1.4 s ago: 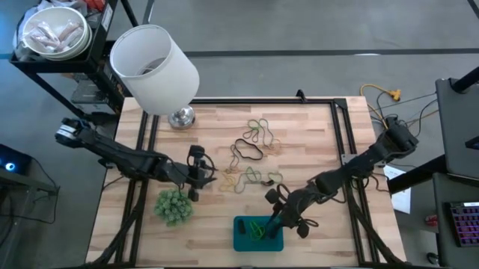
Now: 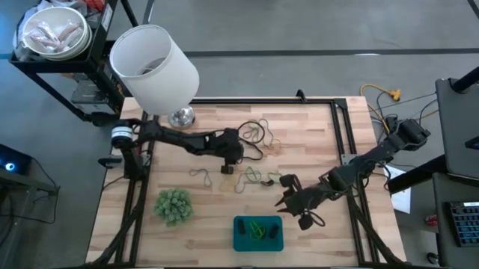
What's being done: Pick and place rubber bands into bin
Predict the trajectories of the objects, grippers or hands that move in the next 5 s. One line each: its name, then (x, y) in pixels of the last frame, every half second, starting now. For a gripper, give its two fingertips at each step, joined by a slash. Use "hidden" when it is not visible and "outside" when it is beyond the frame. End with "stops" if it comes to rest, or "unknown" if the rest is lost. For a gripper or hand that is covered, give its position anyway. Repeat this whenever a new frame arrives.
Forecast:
black rubber band: (248, 149) (248, 149) (248, 149) (248, 150) (249, 150) (247, 160) (246, 170) (248, 189) (251, 210) (254, 228) (254, 233)
robot's left gripper: (242, 151)/(241, 157) (243, 151)/(242, 157) (243, 152)/(243, 155) (242, 153)/(242, 155) (242, 154)/(242, 154) (246, 154)/(246, 154) (247, 166)/(247, 166) (248, 184)/(248, 184) (248, 212)/(248, 212) (258, 224)/(258, 224) (260, 227)/(260, 227)
robot's right gripper: (277, 210)/(275, 206) (279, 215)/(277, 211) (279, 215)/(277, 212) (279, 215)/(277, 212) (279, 215)/(278, 212) (281, 203)/(280, 200) (284, 197)/(283, 194) (286, 189)/(286, 186) stops

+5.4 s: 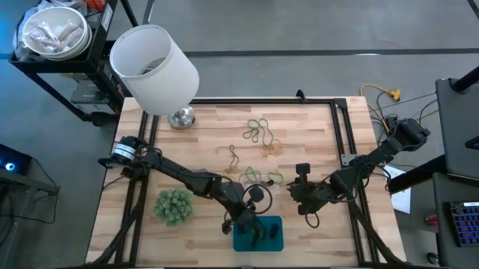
yellow rubber band: (271, 148) (271, 148) (271, 148) (271, 148) (271, 148) (271, 148) (271, 148) (271, 148) (271, 148) (270, 146) (271, 137)
robot's left gripper: (261, 225)/(258, 228) (255, 189)/(252, 196) (225, 170)/(223, 179) (216, 165)/(215, 174) stops
robot's right gripper: (287, 188)/(287, 185) (284, 178)/(285, 175) (273, 163)/(273, 160) (274, 155)/(273, 152) (274, 148)/(274, 146) (273, 150)/(273, 147) (274, 149)/(274, 147) (274, 145)/(274, 144) (273, 142)/(273, 141) (273, 138)/(273, 138) (274, 131)/(274, 131)

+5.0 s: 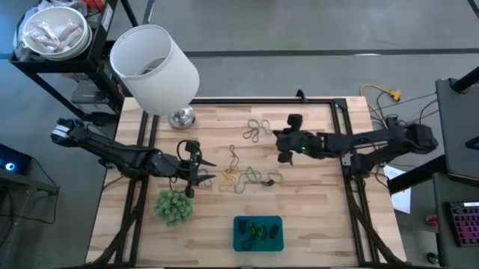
yellow rubber band: (271, 137) (280, 137) (277, 161) (275, 186) (269, 212) (265, 224) (265, 227) (265, 230) (264, 234) (260, 234) (260, 236)
robot's right gripper: (274, 131)/(274, 131) (281, 130)/(281, 130) (278, 155)/(278, 155) (277, 187)/(277, 187) (269, 212)/(269, 212) (269, 226)/(269, 226) (272, 236)/(272, 236) (273, 236)/(273, 236) (269, 233)/(269, 233) (261, 225)/(261, 225) (264, 232)/(261, 228)

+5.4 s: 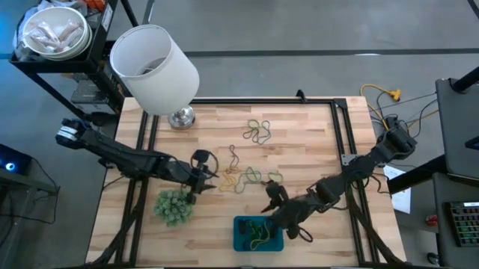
yellow rubber band: (231, 175) (231, 175) (231, 175) (231, 175) (231, 175) (231, 175) (231, 174) (230, 172) (230, 170) (232, 174) (237, 187)
robot's left gripper: (219, 177)/(217, 185) (221, 163)/(221, 170) (226, 164)/(226, 170) (226, 166)/(226, 171) (226, 167)/(226, 170) (225, 167)/(225, 170) (225, 167)/(225, 168) (227, 157)/(227, 157) (234, 156)/(234, 156) (236, 162)/(236, 162) (238, 182)/(238, 182)
robot's right gripper: (264, 218)/(262, 213) (268, 215)/(266, 211) (268, 215)/(266, 211) (268, 215)/(266, 212) (268, 215)/(266, 212) (268, 215)/(266, 212) (268, 215)/(266, 212) (268, 215)/(266, 212) (268, 214)/(267, 211) (269, 214)/(267, 211) (272, 190)/(272, 187)

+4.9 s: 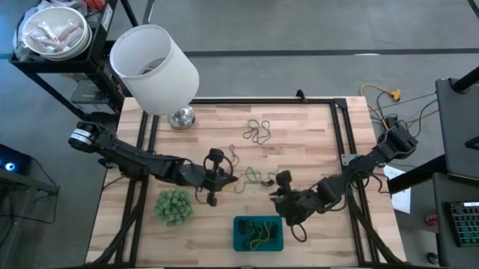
yellow rubber band: (236, 183) (239, 202) (243, 210) (246, 219) (249, 228) stops
robot's left gripper: (238, 178)/(238, 178) (242, 196)/(242, 196) (250, 212)/(250, 212) (256, 227)/(256, 227) (255, 227)/(254, 227) (258, 224)/(251, 231) (255, 227)/(246, 235) (248, 191)/(243, 201) (227, 166)/(226, 177) (206, 143)/(209, 154) (198, 126)/(203, 136)
robot's right gripper: (270, 197)/(270, 194) (276, 182)/(276, 179) (279, 173)/(280, 170) (280, 172)/(280, 169) (280, 172)/(280, 169) (280, 172)/(280, 169) (279, 172)/(280, 169) (270, 167)/(270, 164) (260, 139)/(260, 136) (257, 127)/(257, 125) (254, 123)/(253, 121)

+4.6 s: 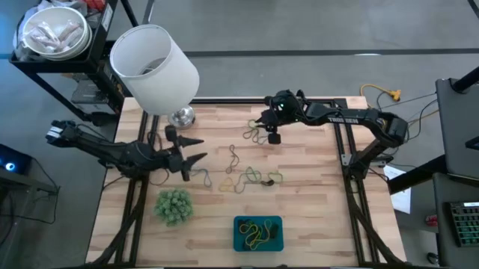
robot's left gripper: (204, 141)/(207, 152) (196, 122)/(201, 132) (186, 113)/(192, 121) (187, 114)/(193, 122) (188, 115)/(194, 124) (189, 115)/(195, 124) (189, 115)/(195, 124) (189, 115)/(195, 124) (190, 116)/(196, 125) (218, 124)/(221, 132) (244, 117)/(244, 124)
robot's right gripper: (255, 126)/(255, 123) (254, 124)/(253, 122) (252, 127)/(251, 124) (256, 126)/(256, 124) (269, 136)/(268, 134) (264, 132)/(263, 130) (270, 130)/(269, 128) (267, 116)/(267, 114) (258, 122)/(259, 120) (261, 120)/(260, 118) (293, 131)/(292, 127)

